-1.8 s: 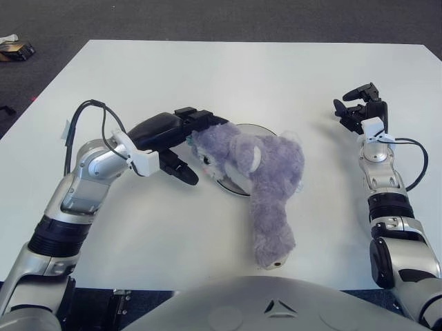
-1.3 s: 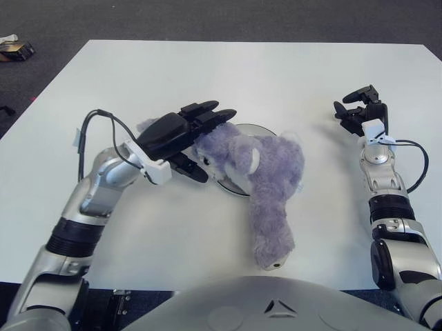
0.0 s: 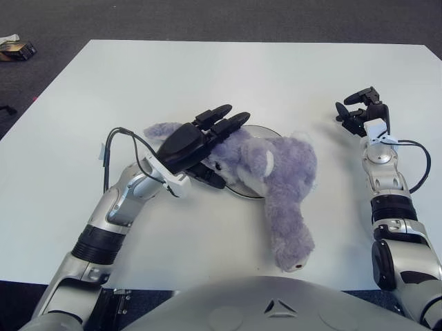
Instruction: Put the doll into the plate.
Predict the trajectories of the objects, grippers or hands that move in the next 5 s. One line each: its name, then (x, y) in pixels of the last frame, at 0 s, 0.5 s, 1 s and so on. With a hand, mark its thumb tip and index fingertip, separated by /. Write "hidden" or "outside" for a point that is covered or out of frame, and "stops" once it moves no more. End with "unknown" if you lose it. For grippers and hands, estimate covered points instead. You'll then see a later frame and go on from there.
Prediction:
purple plush bunny doll: (262, 177) (264, 178) (264, 178) (262, 169) (259, 159) (257, 149) (256, 138) (255, 127) (251, 122) (246, 121) (242, 121)
clear dark-rimmed plate: (251, 161) (253, 163) (253, 163) (252, 159) (251, 156) (249, 153) (248, 151) stops
left robot hand: (224, 186)/(249, 114) (226, 190)/(251, 119) (227, 191)/(249, 136) (229, 182)/(245, 131) (230, 173)/(242, 126) (232, 163)/(240, 120) (233, 153)/(239, 109) (234, 142)/(238, 98) (232, 137)/(236, 94) (228, 136)/(232, 93) (225, 137)/(229, 95)

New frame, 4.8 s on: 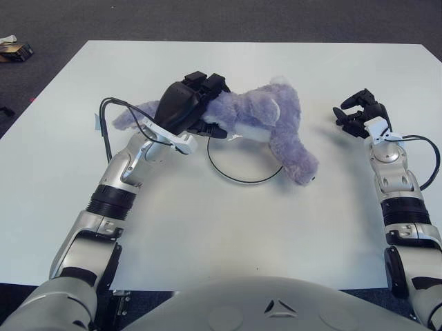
purple plush bunny doll: (243, 120) (241, 123) (247, 126) (247, 126) (245, 127) (245, 129) stops
left robot hand: (226, 135)/(230, 93) (223, 139)/(229, 97) (220, 146)/(232, 101) (220, 148)/(238, 98) (220, 152)/(240, 92) (216, 143)/(236, 78) (210, 125)/(229, 58) (194, 81)/(206, 25) (179, 66)/(189, 27) (166, 64)/(174, 42) (160, 76)/(168, 62)
right robot hand: (334, 108)/(341, 108) (334, 109)/(340, 108) (335, 110)/(343, 108) (334, 110)/(342, 108) (334, 110)/(342, 108) (334, 109)/(341, 108) (334, 109)/(341, 108) (334, 108)/(342, 108) (335, 109)/(342, 108) (333, 114)/(344, 108) (332, 120)/(350, 104)

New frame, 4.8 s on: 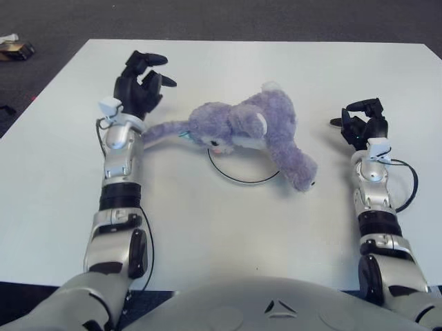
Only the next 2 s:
left robot hand: (160, 74)/(167, 61) (161, 78)/(168, 64) (154, 86)/(157, 75) (144, 89)/(144, 80) (138, 88)/(137, 81)
right robot hand: (331, 122)/(347, 108) (335, 116)/(355, 99) (343, 117)/(365, 102) (347, 120)/(370, 105) (349, 123)/(371, 107)

